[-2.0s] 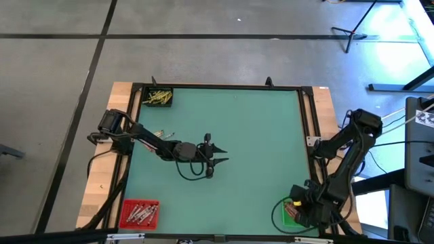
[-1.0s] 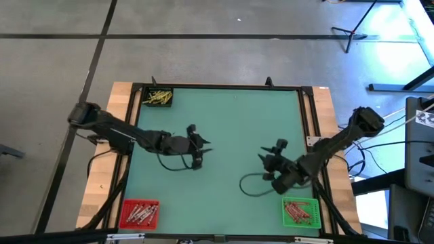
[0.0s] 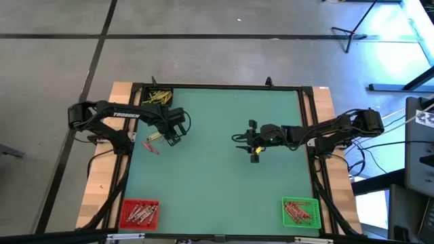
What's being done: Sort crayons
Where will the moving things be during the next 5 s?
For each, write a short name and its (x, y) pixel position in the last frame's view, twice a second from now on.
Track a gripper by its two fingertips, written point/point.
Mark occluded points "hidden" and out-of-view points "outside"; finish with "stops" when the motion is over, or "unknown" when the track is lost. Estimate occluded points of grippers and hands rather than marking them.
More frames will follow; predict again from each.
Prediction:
silver crayon: hidden hidden (170, 142) hidden hidden hidden (142, 213) stops
robot's left gripper: (169, 131)/(172, 135) (170, 136)/(172, 139) (175, 136)/(176, 137) (178, 162)/(178, 163) (151, 198)/(151, 198) (150, 209)/(151, 210) (157, 201)/(159, 206) (171, 157)/(174, 163) (158, 145)/(158, 150) (154, 146)/(154, 151) (154, 148)/(154, 153)
robot's right gripper: (236, 147)/(236, 140) (234, 155)/(233, 149) stops

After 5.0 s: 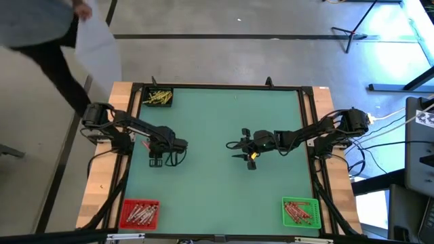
red crayon: hidden (147, 151) hidden hidden hidden (224, 163) (223, 164) hidden (280, 211) (290, 210) (295, 211)
red crayon: (147, 146) (140, 155) (155, 159) (163, 161) hidden hidden hidden hidden hidden hidden hidden
robot's left gripper: (154, 148)/(154, 153) (155, 151)/(155, 153) (169, 149)/(169, 149) (208, 160)/(208, 161) (219, 159)/(219, 159) (225, 161)/(225, 162) (225, 162)/(225, 163) (224, 168)/(223, 173) (224, 165)/(224, 170) (225, 161)/(224, 167) (224, 161)/(224, 166)
robot's right gripper: (232, 156)/(231, 150) (232, 156)/(231, 150) (232, 156)/(232, 150) (228, 157)/(228, 149) (226, 167)/(225, 155) (222, 169)/(221, 160) (220, 168)/(220, 166) (241, 182)/(241, 181) (277, 214)/(277, 212) (297, 213)/(298, 210) (279, 201)/(281, 194)

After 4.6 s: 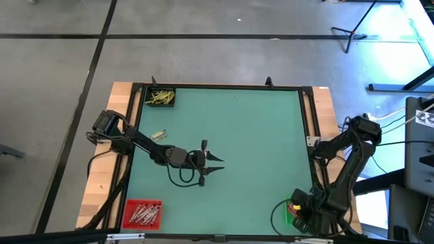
red crayon: hidden hidden hidden hidden hidden hidden (206, 165) (213, 165) (221, 168) (222, 171) (222, 172)
robot's left gripper: (225, 161)/(224, 167) (224, 159)/(224, 164) (211, 157)/(212, 162) (190, 151)/(193, 156) (185, 155)/(188, 158) (184, 157)/(186, 158) (194, 160)/(194, 161) (218, 165)/(218, 166) (223, 168)/(223, 168) (225, 170)/(225, 170) (225, 172)/(225, 173)
robot's right gripper: (298, 213)/(300, 210) (270, 191)/(271, 184) (255, 161)/(258, 155) (251, 153)/(255, 147) (251, 155)/(254, 149) (251, 155)/(254, 150) (249, 160)/(252, 152) (244, 168)/(247, 157) (230, 175)/(231, 164) (216, 178)/(217, 166) (216, 173)/(216, 172)

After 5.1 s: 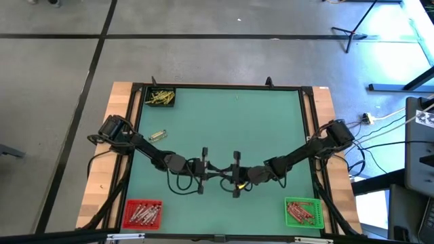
red crayon: (222, 172) (245, 184) (269, 197) (293, 209) (294, 211) hidden (296, 212) stops
robot's left gripper: (225, 172)/(225, 173) (224, 171)/(224, 177) (224, 171)/(224, 177) (224, 171)/(224, 177) (224, 171)/(224, 177) (224, 171)/(224, 176) (224, 169)/(224, 175) (203, 155)/(204, 160) (168, 144)/(171, 147) (161, 138)/(163, 142) (161, 138)/(163, 142)
robot's right gripper: (216, 174)/(216, 172) (235, 180)/(235, 178) (270, 191)/(270, 190) (297, 208)/(297, 207) (308, 211)/(309, 210) (298, 213)/(303, 204) (270, 190)/(273, 181) (253, 170)/(255, 161) (235, 167)/(235, 157) stops

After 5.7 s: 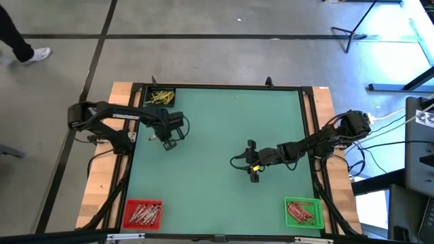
yellow crayon: (158, 137) hidden hidden (161, 96) hidden (161, 96) stops
robot's left gripper: (166, 138)/(166, 138) (172, 108)/(172, 108) (166, 91)/(167, 91) (163, 88)/(165, 90) (172, 109)/(174, 113) (163, 128)/(165, 132) (161, 132)/(163, 135) (159, 135)/(161, 138) (161, 137)/(162, 138) (164, 136)/(164, 136) (181, 147)/(181, 147)

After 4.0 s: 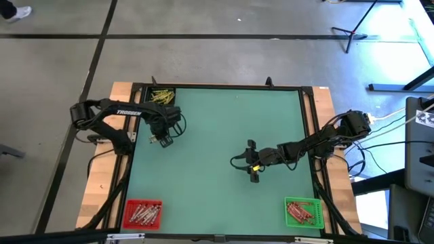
silver crayon: (158, 138) hidden hidden hidden hidden hidden hidden (141, 214) stops
robot's left gripper: (161, 137)/(162, 138) (164, 136)/(164, 136) (181, 147)/(181, 147) (161, 188)/(161, 188) (144, 212)/(144, 212) (146, 210)/(146, 211) (144, 210)/(145, 215) (175, 177)/(176, 182) (181, 139)/(183, 144) (165, 117)/(168, 121) (156, 127)/(159, 130)

